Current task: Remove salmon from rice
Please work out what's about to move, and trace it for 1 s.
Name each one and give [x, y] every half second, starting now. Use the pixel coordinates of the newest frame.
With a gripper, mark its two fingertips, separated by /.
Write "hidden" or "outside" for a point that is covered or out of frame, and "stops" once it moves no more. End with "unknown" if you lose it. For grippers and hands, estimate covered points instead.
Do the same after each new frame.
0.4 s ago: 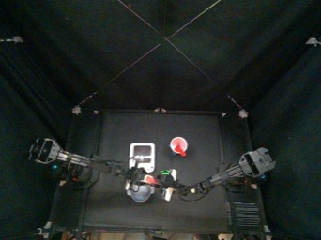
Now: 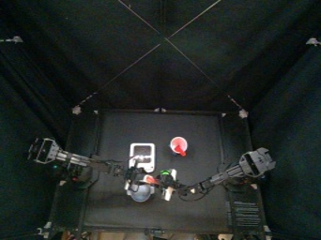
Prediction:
robot's left gripper: [150, 176]/[146, 186] [146, 174]/[142, 185] [143, 173]/[140, 183]

